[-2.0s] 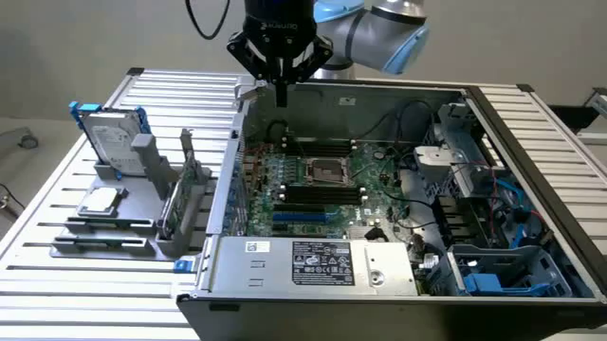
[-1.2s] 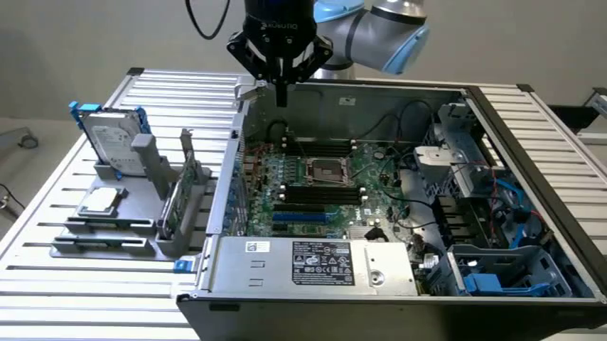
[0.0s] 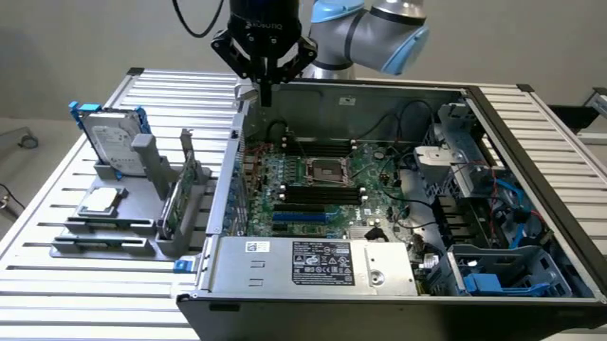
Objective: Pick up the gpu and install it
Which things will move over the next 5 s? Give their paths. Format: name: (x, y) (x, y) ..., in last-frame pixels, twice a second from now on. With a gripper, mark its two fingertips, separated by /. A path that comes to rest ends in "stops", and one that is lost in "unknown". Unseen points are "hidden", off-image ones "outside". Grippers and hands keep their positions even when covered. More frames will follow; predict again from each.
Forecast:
gripper: (265, 102)/(265, 102) (248, 103)/(248, 103) (232, 106)/(232, 106) (217, 109)/(217, 109) (202, 112)/(201, 112) (191, 115)/(191, 115) (188, 117)/(187, 117) (184, 120)/(183, 120) (173, 123)/(173, 123) (170, 128)/(169, 128) (167, 131)/(167, 131)

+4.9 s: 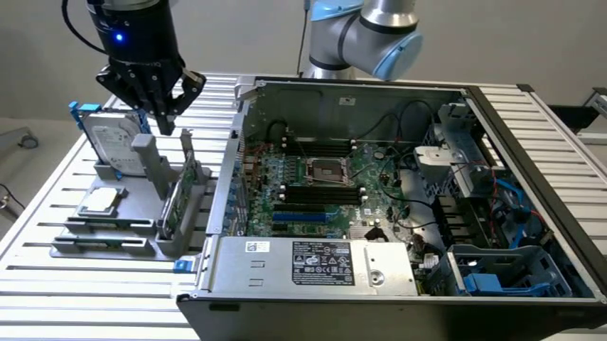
gripper: (168, 131)/(168, 131) (167, 131)/(167, 131) (167, 131)/(167, 131) (167, 131)/(167, 131) (172, 132)/(162, 131) (175, 135)/(160, 134) (175, 141)/(160, 139) (176, 147)/(161, 145) (179, 153)/(159, 151) (179, 162)/(159, 160) (179, 170)/(159, 168)

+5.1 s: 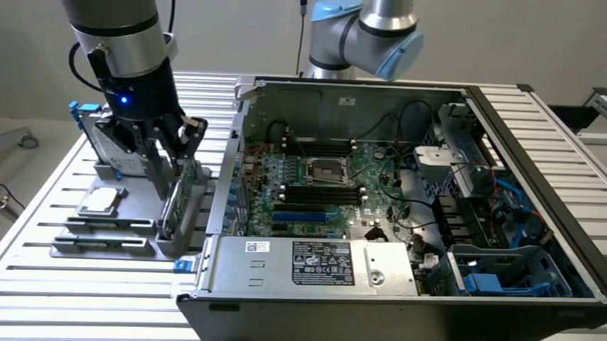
gripper: (179, 171)/(159, 170) (179, 177)/(160, 176) (181, 181)/(161, 180) (182, 185)/(163, 184) (183, 188)/(164, 186) (184, 188)/(166, 187) (185, 189)/(167, 188) (186, 191)/(168, 190) stops

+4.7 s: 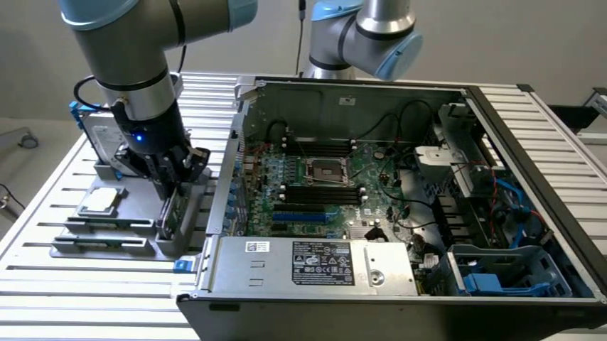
green graphics card: (178, 195) (178, 195) (177, 194) (175, 193) (172, 187) (169, 180) (165, 170) (163, 160) (172, 149) (183, 137) (197, 129)
gripper: (183, 191)/(171, 191) (182, 191)/(172, 191) (182, 191)/(172, 191) (181, 187)/(171, 186) (178, 179)/(167, 178) (174, 170)/(164, 169) (171, 159)/(159, 158) (169, 148)/(158, 147) (178, 136)/(166, 135) (190, 124)/(178, 123) (203, 110)/(191, 109)

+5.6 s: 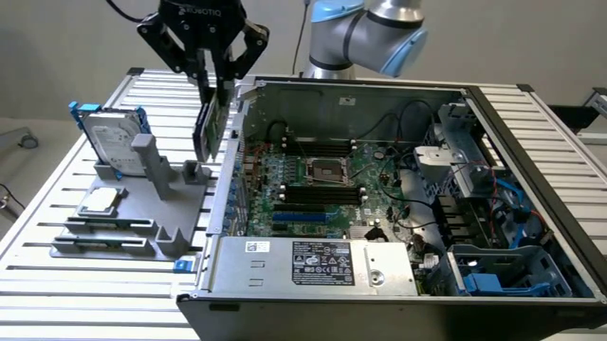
green graphics card: (213, 118) (230, 117) (247, 118) (266, 119) (283, 121) (300, 122) (317, 123) (332, 125) (336, 129) (340, 133) (343, 136)
gripper: (223, 101)/(210, 100) (241, 101)/(228, 100) (259, 102)/(246, 101) (277, 103)/(264, 102) (294, 106)/(282, 105) (311, 108)/(299, 107) (326, 111)/(315, 109) (335, 114)/(324, 113) (339, 119)/(328, 118) (343, 123)/(333, 122) (347, 124)/(336, 123)

